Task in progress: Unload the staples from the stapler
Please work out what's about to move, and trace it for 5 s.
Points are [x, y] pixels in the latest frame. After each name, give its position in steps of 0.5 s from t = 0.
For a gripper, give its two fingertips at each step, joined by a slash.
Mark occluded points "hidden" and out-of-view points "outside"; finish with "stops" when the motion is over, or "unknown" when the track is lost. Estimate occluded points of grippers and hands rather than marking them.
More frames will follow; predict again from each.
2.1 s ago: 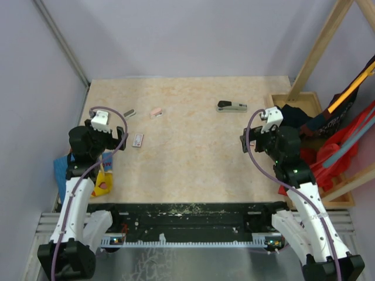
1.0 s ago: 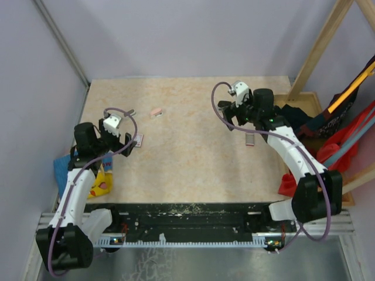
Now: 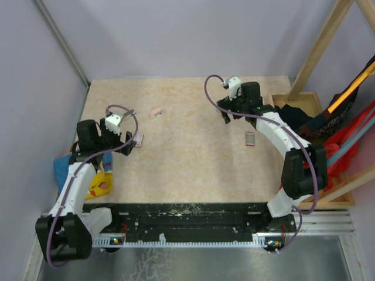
robot's left gripper: [120, 133]/[136, 142] [119, 134]/[135, 142] [121, 124]/[136, 132] [132, 106]/[145, 116] [148, 100]/[158, 111] [157, 104]/[163, 113] [158, 111]/[161, 116] [159, 112]/[161, 115] [166, 115]/[167, 118] [174, 123]/[175, 127] [186, 132]/[187, 136]
robot's right gripper: [222, 115]/[239, 105] [223, 117]/[240, 107] [223, 120]/[239, 111] [221, 125]/[236, 114] [216, 130]/[229, 118] [214, 133]/[226, 121] [214, 135]/[226, 123] [214, 135]/[225, 123] [210, 134]/[222, 124] [199, 125]/[208, 123] [194, 130]/[198, 131]

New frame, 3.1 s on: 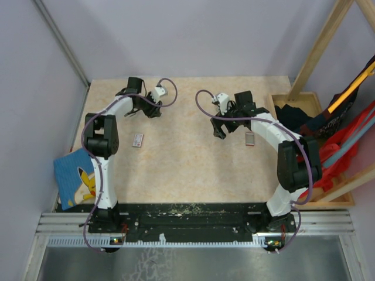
robot's left gripper: [158, 111]/[161, 116] [160, 112]/[162, 115] [167, 114]/[169, 117] [178, 126]/[179, 131] [187, 134]/[187, 138] stops
robot's right gripper: [214, 135]/[226, 123] [213, 135]/[225, 123] [208, 133]/[219, 124] [198, 125]/[204, 124] [193, 131]/[197, 132] [191, 133]/[193, 134] [191, 135]/[193, 136] [190, 141]/[191, 142] stops

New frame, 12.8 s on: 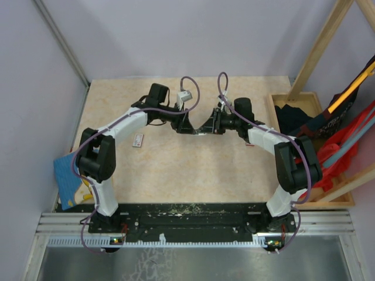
small pink stapler: [196, 133] [194, 133] [193, 133] [193, 133] [195, 135] [199, 139] stops
robot's left gripper: [192, 127]/[196, 133] [194, 130]/[196, 132] [195, 130]/[196, 132] [195, 131]/[196, 132] [192, 130]/[193, 132] [186, 129]/[186, 129] [188, 126]/[195, 130] [189, 140]/[198, 142] [191, 141]/[200, 140] stops
robot's right gripper: [198, 130]/[200, 130] [198, 130]/[200, 131] [198, 131]/[200, 131] [197, 131]/[200, 131] [200, 130]/[207, 130] [216, 118]/[224, 119] stops

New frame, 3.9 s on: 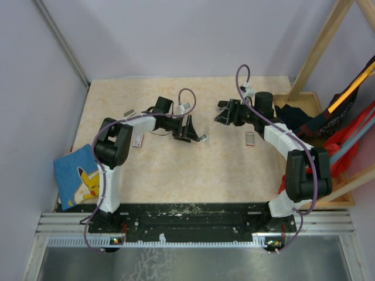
small pink stapler: [199, 139] [199, 139] [198, 140] [198, 140] [197, 141] [193, 131] hidden hidden [195, 132] [196, 135] [197, 138]
robot's left gripper: [191, 141]/[199, 141] [193, 141]/[200, 139] [194, 141]/[199, 140] [195, 142]/[198, 141] [195, 142]/[197, 141] [192, 132]/[193, 132] [186, 122]/[187, 123] [185, 129]/[186, 131] [188, 132]/[190, 134] [190, 136]/[192, 137] [191, 137]/[192, 139]

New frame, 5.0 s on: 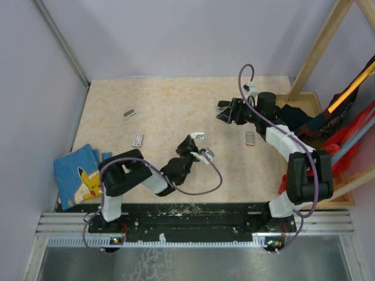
robot's left gripper: [190, 136]/[192, 137] [189, 142]/[190, 144] [191, 129]/[193, 131] [192, 135]/[194, 137] [192, 134]/[194, 135] [193, 134]/[194, 135] [193, 135]/[195, 136] [193, 135]/[195, 136] [193, 136]/[195, 137] [192, 135]/[194, 136] [184, 130]/[186, 132]
robot's right gripper: [218, 116]/[227, 116] [218, 116]/[227, 116] [217, 118]/[226, 118] [208, 126]/[218, 123] [206, 131]/[218, 126] [205, 132]/[218, 127] [205, 133]/[218, 127] [205, 133]/[219, 126] [205, 133]/[219, 126] [203, 134]/[217, 127] [220, 118]/[236, 115]

